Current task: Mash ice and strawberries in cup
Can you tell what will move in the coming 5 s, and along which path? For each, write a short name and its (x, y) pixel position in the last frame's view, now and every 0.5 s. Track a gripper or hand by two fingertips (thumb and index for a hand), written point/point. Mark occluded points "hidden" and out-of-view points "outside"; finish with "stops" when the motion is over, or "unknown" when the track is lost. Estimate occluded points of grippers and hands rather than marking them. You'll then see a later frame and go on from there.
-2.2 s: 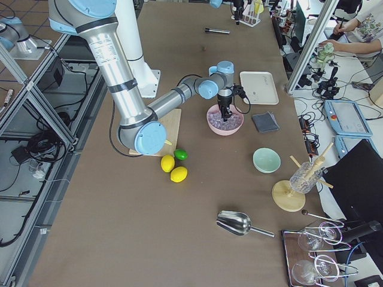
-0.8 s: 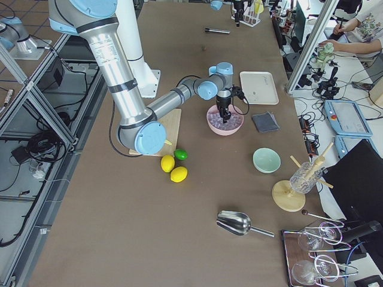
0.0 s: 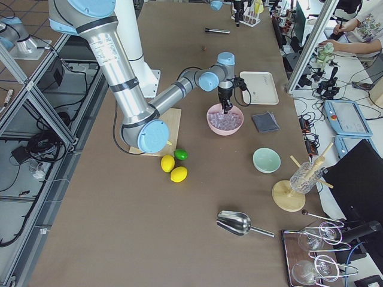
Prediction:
clear ice cube: (226, 112) (222, 84) (219, 66) (218, 68) (217, 70) hidden hidden hidden hidden hidden hidden
hand on the right: (337, 31)/(334, 32) (335, 29)/(331, 29) (333, 27)/(329, 27) stops
robot's left gripper: (240, 20)/(237, 26) (240, 20)/(237, 26) (240, 20)/(236, 25) (239, 20)/(235, 26) (238, 21)/(235, 27) (238, 21)/(235, 27) (234, 22)/(230, 26) (221, 33)/(218, 37) (220, 36)/(216, 41) (213, 39)/(210, 44) (209, 42)/(205, 47)
robot's right gripper: (224, 111)/(226, 113) (224, 79)/(225, 82) (216, 60)/(217, 63) (219, 65)/(219, 67) (218, 68)/(218, 70) (215, 68)/(216, 71) (226, 68)/(227, 78) (242, 87)/(247, 99) (237, 119)/(248, 134) (214, 144)/(225, 161) (210, 152)/(221, 170)

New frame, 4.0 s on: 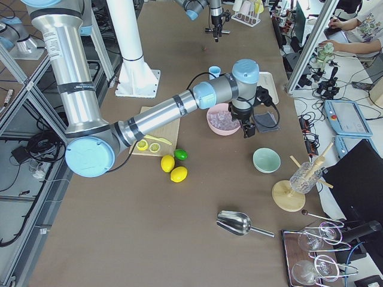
small red strawberry: (204, 48) (204, 48) (204, 48) (204, 48) (204, 48) (204, 48) (204, 48) (204, 49) (204, 49) (206, 49) (211, 52)
hand on the right: (332, 26)/(329, 26) (332, 27)/(329, 26) (333, 27)/(329, 27) (333, 27)/(329, 27) (333, 27)/(329, 27) (333, 27)/(329, 27) (333, 27)/(329, 27) (334, 29)/(330, 30) (337, 33)/(333, 34) stops
robot's left gripper: (219, 36)/(216, 41) (213, 39)/(209, 44) (208, 42)/(205, 47) (205, 45)/(203, 50) (204, 44)/(202, 50) (205, 44)/(203, 50) (205, 44)/(204, 50) (204, 46)/(203, 50) (203, 48)/(202, 51) (205, 47)/(204, 50) (212, 51)/(212, 54)
robot's right gripper: (234, 122)/(246, 137) (213, 145)/(224, 162) (210, 152)/(221, 170) (210, 152)/(221, 170) (206, 155)/(216, 173) (203, 159)/(213, 177) (203, 159)/(213, 178) (202, 161)/(212, 179) stops

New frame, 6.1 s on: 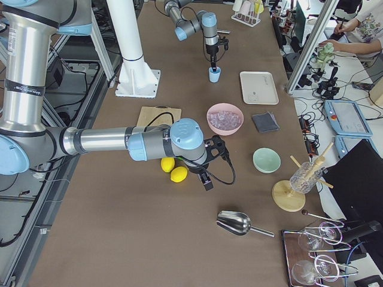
robot's left gripper: (214, 68)/(214, 71) (215, 67)/(214, 70) (223, 47)/(222, 54) (234, 17)/(232, 24) (233, 14)/(232, 20) (229, 19)/(229, 24) (227, 24)/(226, 29) (225, 25)/(225, 31) (223, 27)/(223, 33) (223, 28)/(222, 33) (223, 30)/(222, 34)

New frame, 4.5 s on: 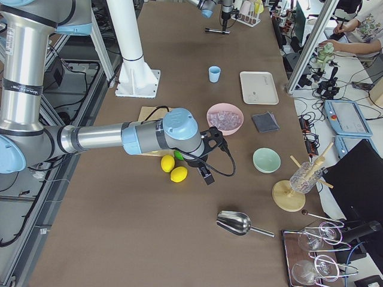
steel muddler with black tip: (217, 31) (218, 31) (218, 31) (226, 30) (234, 29) (235, 33) (231, 43) (230, 45) (223, 50) (222, 52) (226, 51)
robot's left gripper: (223, 28)/(222, 33) (223, 30)/(222, 34) (224, 32)/(223, 34) (233, 31)/(233, 32) (246, 25)/(245, 26) (240, 32)/(240, 33) (237, 37)/(237, 39) (236, 38)/(235, 40) (230, 42)/(229, 45) (226, 48)/(225, 51) (232, 43)/(231, 46)
robot's right gripper: (199, 161)/(210, 180) (198, 163)/(209, 182) (198, 163)/(209, 183) (197, 167)/(208, 187) (197, 174)/(207, 194) (194, 177)/(203, 197) (194, 178)/(202, 198) (194, 179)/(201, 200) stops

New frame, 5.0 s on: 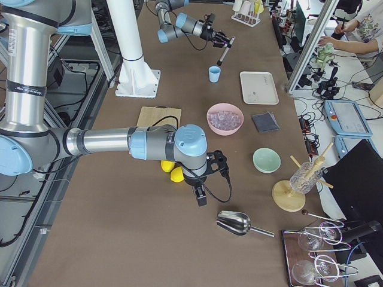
steel muddler with black tip: (226, 51) (225, 54) (226, 56) (227, 55) (229, 53) (229, 53) (226, 56) (224, 59) (223, 61) (223, 59) (226, 49)
robot's left gripper: (232, 44)/(231, 46) (231, 48)/(230, 50) (229, 51)/(228, 54) (228, 54)/(227, 57) (234, 48)/(233, 50) (234, 48)/(233, 50) (230, 52)/(229, 55) (230, 53)/(229, 56) (229, 56)/(228, 59) (229, 54)/(228, 56) (239, 40)/(238, 42)

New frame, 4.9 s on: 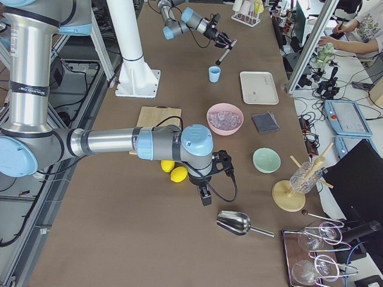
steel muddler with black tip: (226, 52) (227, 40) (228, 29) (227, 24) (224, 27) (222, 30) stops
robot's left gripper: (236, 43)/(234, 45) (244, 31)/(243, 33) (237, 23)/(236, 24) (231, 22)/(230, 24) (227, 23)/(227, 25) (227, 22)/(226, 25) (232, 10)/(231, 14) outside outside stops
robot's right gripper: (198, 180)/(205, 201) (202, 176)/(210, 197) (205, 173)/(215, 193) (210, 168)/(221, 186) (212, 167)/(224, 186) (212, 168)/(224, 186) (212, 169)/(223, 188) (211, 174)/(222, 194) (210, 176)/(220, 195) (215, 176)/(225, 195) (216, 177)/(226, 197)

